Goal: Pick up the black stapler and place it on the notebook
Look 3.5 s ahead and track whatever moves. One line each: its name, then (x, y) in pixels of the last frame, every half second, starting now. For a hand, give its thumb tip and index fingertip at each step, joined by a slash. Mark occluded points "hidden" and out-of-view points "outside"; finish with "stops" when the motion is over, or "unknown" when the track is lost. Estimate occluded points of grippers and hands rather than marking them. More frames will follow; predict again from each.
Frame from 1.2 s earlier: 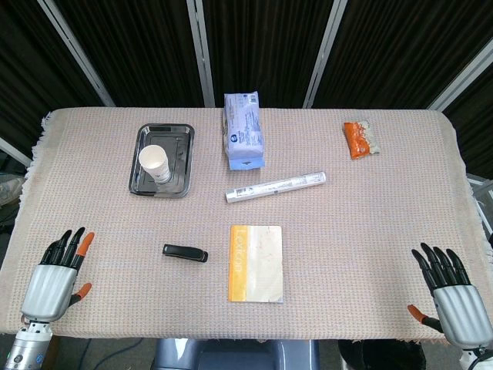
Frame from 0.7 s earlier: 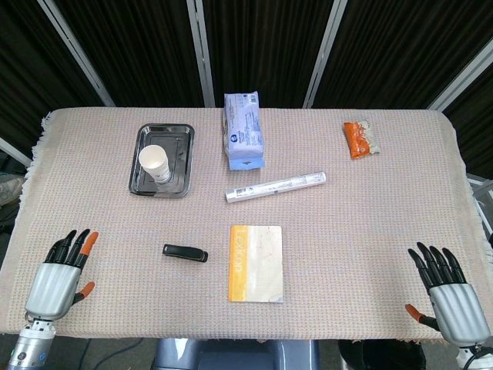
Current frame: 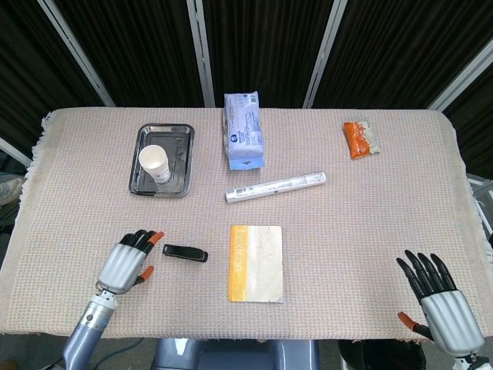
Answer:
black stapler: (185, 253) (185, 253) (185, 257) (190, 256) (213, 251) (252, 248) (266, 253) (266, 256)
left robot hand: (153, 267)/(163, 233) (176, 274)/(188, 244) (182, 267)/(187, 249) (186, 265)/(192, 247) (209, 261)/(214, 243) (249, 257)/(253, 240) (261, 261)/(269, 240) (261, 262)/(273, 232)
right robot hand: (399, 313)/(398, 259) (403, 316)/(403, 261) (407, 321)/(408, 267) (404, 324)/(404, 271) (399, 324)/(395, 271) (395, 323)/(390, 270) (397, 320)/(393, 266) (398, 320)/(394, 267)

